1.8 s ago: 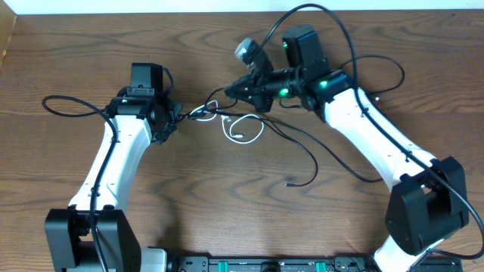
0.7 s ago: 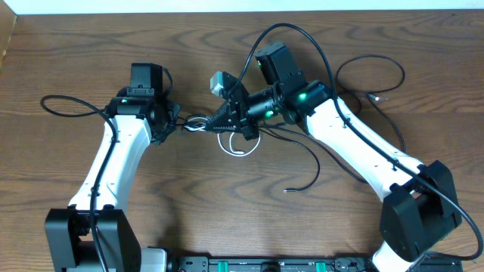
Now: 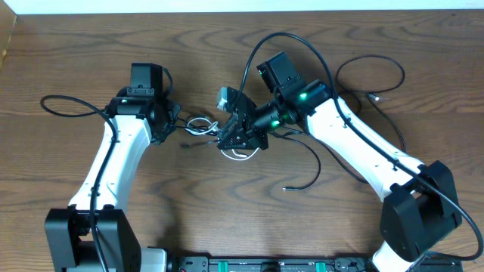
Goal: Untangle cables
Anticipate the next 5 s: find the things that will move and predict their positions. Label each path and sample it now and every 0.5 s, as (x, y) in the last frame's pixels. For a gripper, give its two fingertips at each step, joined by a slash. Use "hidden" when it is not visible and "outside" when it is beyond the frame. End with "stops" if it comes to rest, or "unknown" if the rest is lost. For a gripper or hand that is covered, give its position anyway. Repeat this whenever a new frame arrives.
white cable: (221, 138) (221, 138) (228, 139) (220, 143) (218, 142) (213, 141) (211, 138) (223, 147) (220, 141) (222, 137) (224, 146)
short black cable: (246, 139) (244, 139) (244, 138) (241, 144) (239, 144) (235, 144) (233, 144) (244, 141) (244, 136) (238, 131) (247, 134)
robot's right gripper: (219, 146)/(219, 138) (220, 150)/(222, 126) (208, 129)/(219, 108) (203, 146)/(208, 136) (206, 142)/(209, 134) (206, 149)/(210, 137) (207, 142)/(207, 142) (191, 133)/(191, 133) (197, 122)/(197, 122) (218, 113)/(218, 113) (227, 127)/(227, 127)

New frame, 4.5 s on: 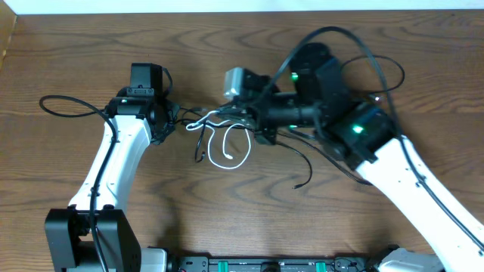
white cable: (222, 137) (224, 146) (235, 137) (247, 129) (254, 126) (257, 125) stops
long black cable: (334, 118) (336, 120) (339, 119) (343, 118) stops
short black cable: (238, 131) (247, 134) (253, 129) (260, 124) (265, 123) stops
robot's left gripper: (165, 120)/(166, 118) (163, 125)/(170, 114) (180, 112)/(197, 99) (198, 114)/(225, 112) (199, 115)/(224, 130) (204, 116)/(226, 134) (217, 122)/(226, 130) (220, 123)/(226, 129) (222, 123)/(229, 129) (228, 128)/(229, 128) (228, 125)/(229, 125)
robot's right gripper: (218, 113)/(218, 113) (227, 127)/(227, 127) (222, 109)/(222, 109) (248, 89)/(248, 89) (251, 93)/(251, 93) (257, 90)/(257, 90) (256, 90)/(256, 90) (256, 90)/(256, 90) (256, 90)/(256, 90) (256, 90)/(256, 90) (253, 93)/(253, 93)

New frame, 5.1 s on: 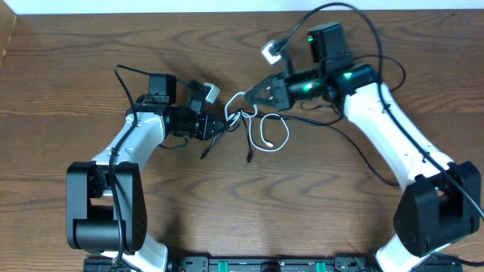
white cable: (256, 122) (243, 124) (236, 128) (231, 130) (226, 131) (225, 127) (226, 129) (228, 130) (227, 137) (220, 157) (220, 154)
long black cable: (345, 118) (340, 118) (335, 118) (334, 118) (334, 118) (334, 118) (334, 118) (334, 118) (333, 119) (330, 125) (330, 125)
short black cable: (265, 121) (253, 121) (242, 125) (240, 126) (239, 127) (239, 126) (239, 126) (239, 126) (236, 132) (230, 153) (232, 151)
robot's left gripper: (228, 125)/(229, 125) (211, 118)/(211, 118) (191, 115)/(192, 115) stops
robot's right gripper: (245, 98)/(245, 98) (244, 111)/(244, 111) (264, 128)/(264, 128) (253, 119)/(253, 119) (222, 132)/(222, 132) (214, 115)/(229, 86) (218, 103)/(229, 86) (207, 95)/(219, 80) (215, 116)/(219, 111) (221, 145)/(225, 139) (222, 143)/(228, 133)

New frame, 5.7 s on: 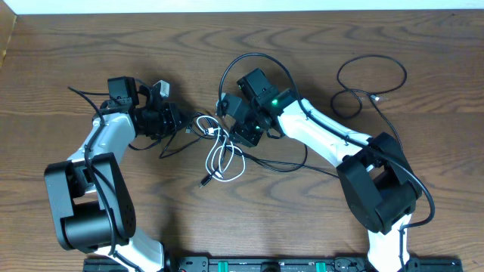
white cable: (221, 150) (222, 149) (222, 148) (228, 135) (232, 130) (234, 129) (233, 131) (230, 131) (228, 131) (228, 131) (226, 126)
short black cable: (234, 149) (235, 148) (235, 148) (238, 139) (241, 134) stops
robot's right gripper: (231, 139)/(238, 126) (229, 139)/(237, 128) (226, 134)/(232, 129) (248, 115)/(248, 115) (274, 94)/(274, 94) (261, 98)/(276, 91) (221, 112)/(234, 102) (200, 119)/(208, 113) (195, 107)/(203, 104) (195, 108)/(202, 106) (187, 98)/(187, 98)

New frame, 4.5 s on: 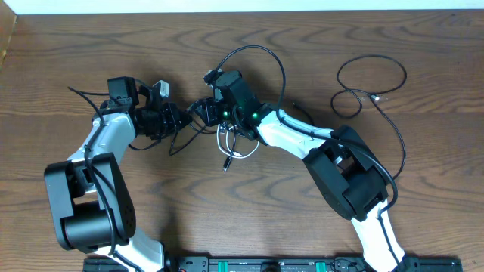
white cable: (228, 131) (226, 126) (223, 117) (223, 118) (223, 120) (222, 120) (221, 121) (220, 123) (219, 124) (217, 115) (218, 104)
short black cable: (241, 132) (241, 131) (241, 128) (241, 128) (241, 128) (241, 128) (241, 128) (241, 128) (241, 128) (240, 126) (239, 120)
robot's right gripper: (195, 108)/(202, 106) (187, 98)/(187, 98) (206, 84)/(206, 84) (217, 80)/(228, 75) (185, 104)/(211, 102) (187, 92)/(200, 100) (186, 94)/(195, 101) (184, 90)/(192, 96) (185, 103)/(185, 103) (182, 93)/(182, 93) (180, 83)/(180, 83)

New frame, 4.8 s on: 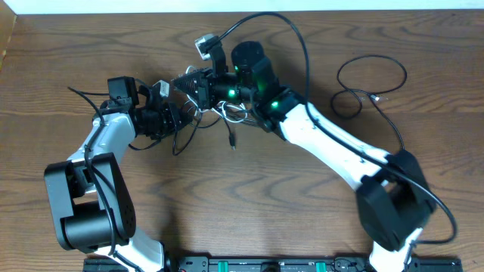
white cable: (213, 102) (225, 106) (240, 97) (278, 80) (318, 106) (327, 73) (393, 60) (447, 63) (408, 99) (403, 104) (396, 113)
robot's right gripper: (177, 83)/(177, 83) (199, 73)/(199, 73) (245, 65)/(245, 65) (312, 48)/(312, 48) (357, 47)/(357, 47) (397, 21)/(397, 21) outside outside (463, 37)/(463, 37) (419, 59)/(421, 60) (379, 84)/(402, 89)

